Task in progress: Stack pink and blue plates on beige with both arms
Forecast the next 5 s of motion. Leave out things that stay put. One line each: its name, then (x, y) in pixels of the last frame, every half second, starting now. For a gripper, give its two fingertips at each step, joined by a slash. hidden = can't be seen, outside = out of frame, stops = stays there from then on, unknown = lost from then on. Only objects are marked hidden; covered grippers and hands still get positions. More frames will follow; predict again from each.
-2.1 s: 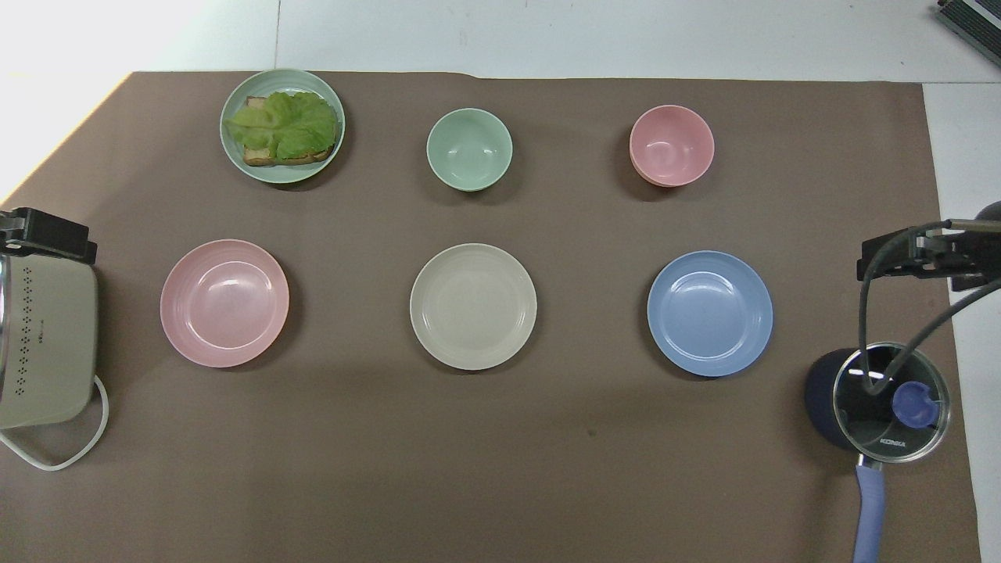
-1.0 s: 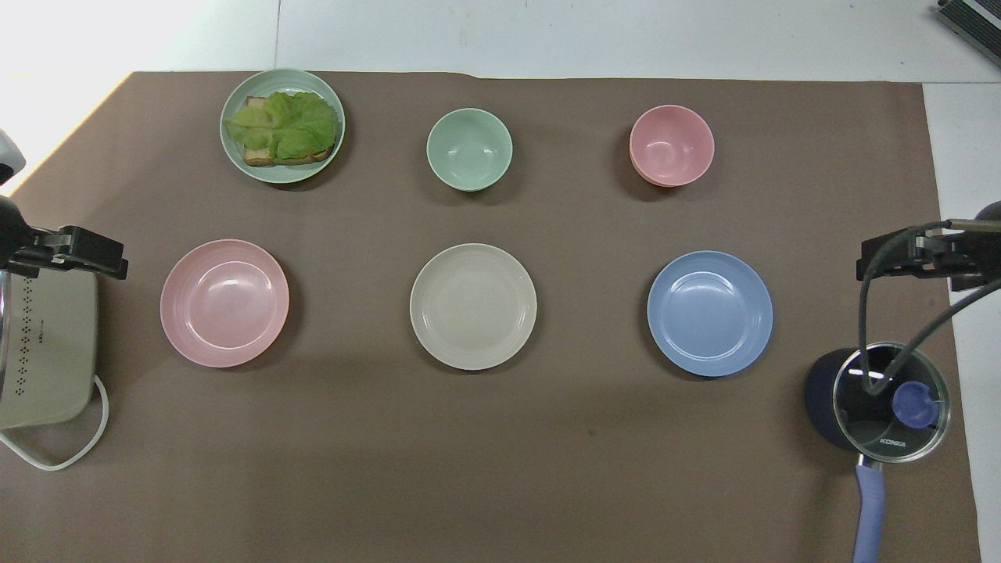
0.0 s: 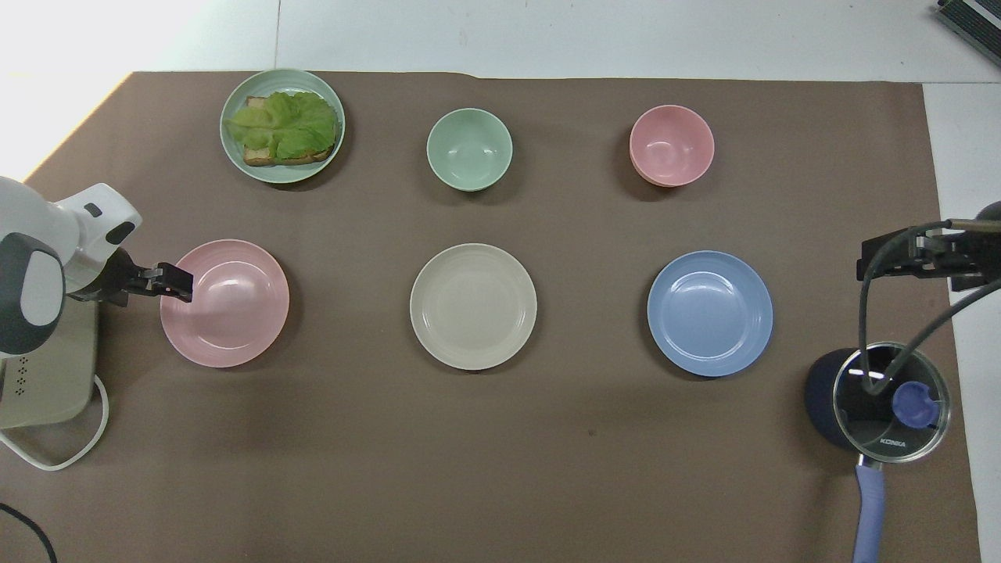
pink plate: (224, 303) (224, 303) (225, 305) (237, 311) (294, 302) (447, 295) (471, 305) stops
robot's left gripper: (187, 293)/(127, 298) (195, 307)/(139, 313) (184, 312)/(165, 314) (164, 319)/(161, 319) (259, 311)/(256, 312) (407, 315)/(404, 316) (421, 310)/(391, 321) (323, 252)/(262, 269) (167, 220)/(89, 226) (124, 227)/(39, 230) (123, 227)/(39, 230)
robot's right gripper: (954, 279)/(864, 270) (956, 279)/(867, 270) (956, 279)/(867, 270) (956, 279)/(867, 270) (957, 279)/(867, 270) (957, 279)/(867, 270) (957, 279)/(867, 270) (957, 279)/(867, 270) (957, 279)/(867, 269) (935, 258)/(851, 249) (861, 252)/(791, 245)

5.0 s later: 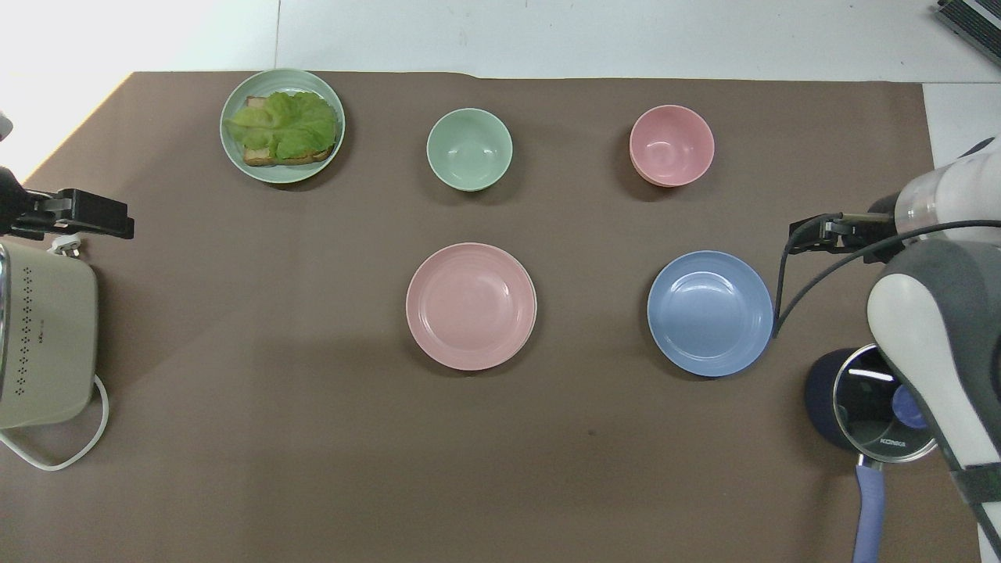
blue plate: (710, 313) (710, 313) (710, 313) (710, 312) (703, 299) (671, 277) (595, 267) (487, 284) (477, 293) (473, 308) (475, 302)
robot's right gripper: (867, 253)/(796, 245) (808, 261)/(750, 258) (802, 292)/(748, 290) (777, 301)/(757, 300) (762, 296)/(759, 296) (751, 264)/(748, 264) (659, 267)/(656, 267) (553, 283)/(550, 283) (544, 296)/(541, 296) (544, 307)/(542, 307) (542, 297)/(537, 297)

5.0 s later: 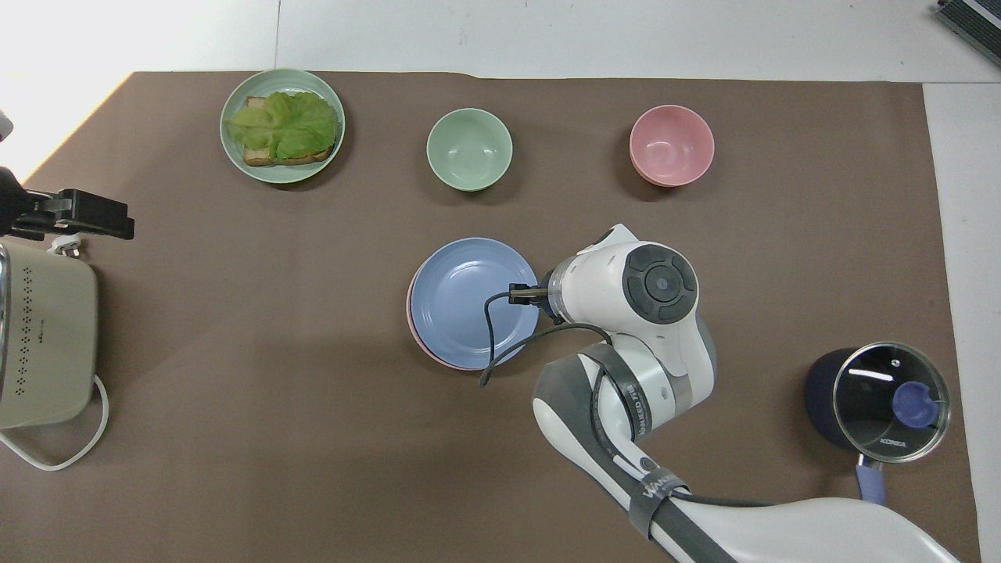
robot's right gripper: (543, 297)/(536, 296) (574, 273)/(527, 270) (690, 246)/(628, 233) (864, 232)/(794, 221) (958, 240)/(873, 233) (972, 247)/(882, 240) (966, 245)/(878, 239) (956, 254)/(866, 250) (965, 261)/(875, 257) stops

